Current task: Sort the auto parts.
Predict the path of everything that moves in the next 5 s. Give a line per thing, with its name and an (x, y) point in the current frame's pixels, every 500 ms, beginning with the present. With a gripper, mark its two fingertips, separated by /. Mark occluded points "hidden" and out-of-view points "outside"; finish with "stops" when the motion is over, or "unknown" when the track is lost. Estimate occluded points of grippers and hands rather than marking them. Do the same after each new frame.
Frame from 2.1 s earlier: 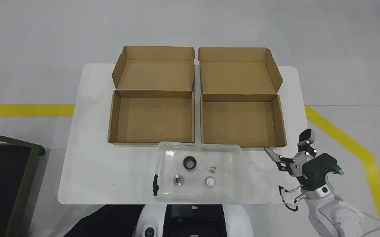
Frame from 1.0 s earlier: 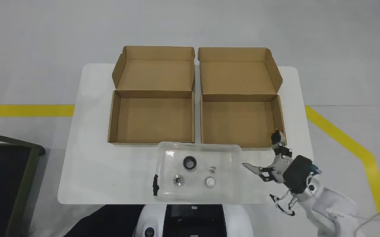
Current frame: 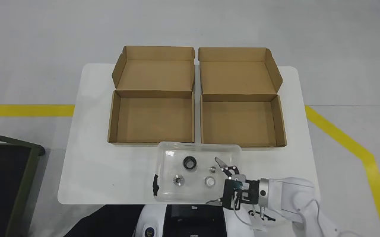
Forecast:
white spray bottle: (210, 181) (210, 181) (210, 181) (208, 179) (208, 169) (214, 146) (221, 127) (234, 122) (226, 122) (213, 122) (200, 123)
robot's right gripper: (207, 205)/(213, 160) (207, 196)/(213, 161) (207, 195)/(211, 163) (203, 186)/(205, 173) (199, 181)/(201, 166) (199, 157)/(205, 140) (217, 138)/(227, 115) (232, 137)/(244, 108) (228, 139)/(241, 109) (196, 132)/(205, 113) (195, 128)/(202, 114)

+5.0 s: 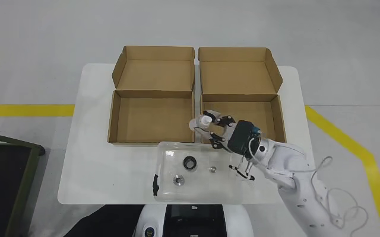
white spray bottle: (200, 123) (207, 118) (214, 113) (216, 112) (216, 114) (218, 117) stops
robot's right gripper: (195, 128)/(202, 114) (207, 120)/(214, 109) (212, 114)/(219, 105) (209, 114)/(215, 105) (210, 114)/(217, 104) (209, 121)/(230, 92) (208, 135)/(229, 93) (197, 178)/(208, 132) (203, 189)/(211, 146) (208, 193)/(211, 153) (209, 185)/(212, 157)

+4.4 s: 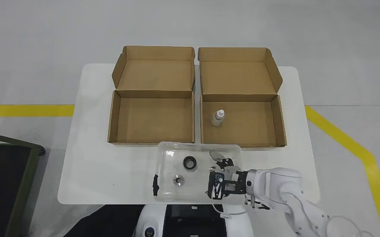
small yellowish bottle with silver cap: (213, 169) (212, 169) (212, 169) (211, 169) (197, 159) (182, 149) (168, 139) (184, 103) (197, 98) (194, 108) (196, 118)
robot's right gripper: (207, 194)/(211, 153) (209, 188)/(212, 155) (210, 177)/(212, 162) (204, 172)/(205, 166) (192, 169)/(193, 163) (179, 164)/(181, 156) (166, 144)/(169, 135) (187, 107)/(190, 97) (202, 103)/(206, 91) (199, 105)/(203, 94) (196, 123)/(199, 115)

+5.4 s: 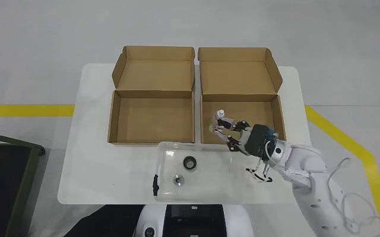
small yellowish bottle with silver cap: (215, 128) (235, 125) (234, 125) (232, 125) stops
robot's right gripper: (213, 129)/(216, 123) (231, 124)/(234, 119) (231, 121)/(234, 117) (227, 123)/(229, 119) (224, 126)/(230, 118) (227, 122)/(235, 110) (221, 134)/(228, 119) (198, 164)/(202, 147) (192, 172)/(196, 154) (189, 175)/(192, 155) (185, 175)/(188, 153)

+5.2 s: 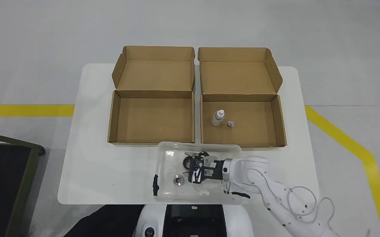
dark metal cylindrical sleeve: (189, 163) (186, 164) (183, 161) (178, 155) (184, 136) (209, 112) (228, 97) (219, 100) (192, 113) (175, 122) (163, 127)
robot's right gripper: (184, 175)/(187, 152) (182, 172)/(184, 155) (178, 171)/(181, 152) (173, 167)/(177, 144) (178, 147)/(185, 121) (204, 124)/(216, 95) (226, 108)/(241, 79) (215, 111)/(229, 83) (183, 122)/(194, 99) (167, 131)/(176, 110) (157, 136)/(163, 118)

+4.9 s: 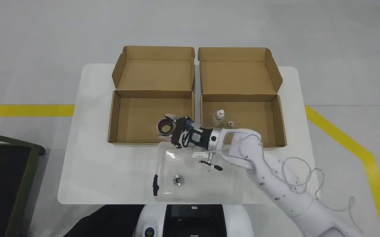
dark metal cylindrical sleeve: (165, 127) (157, 126) (155, 124) (156, 125) (156, 125) (157, 126) (159, 127) stops
robot's right gripper: (159, 136)/(165, 117) (151, 134)/(157, 117) (150, 131)/(155, 115) (150, 132)/(155, 117) (150, 133)/(156, 117) (147, 140)/(159, 104) (147, 153)/(158, 110) (164, 185)/(165, 138) (180, 191)/(178, 152) (181, 197)/(178, 163) (177, 191)/(175, 171)

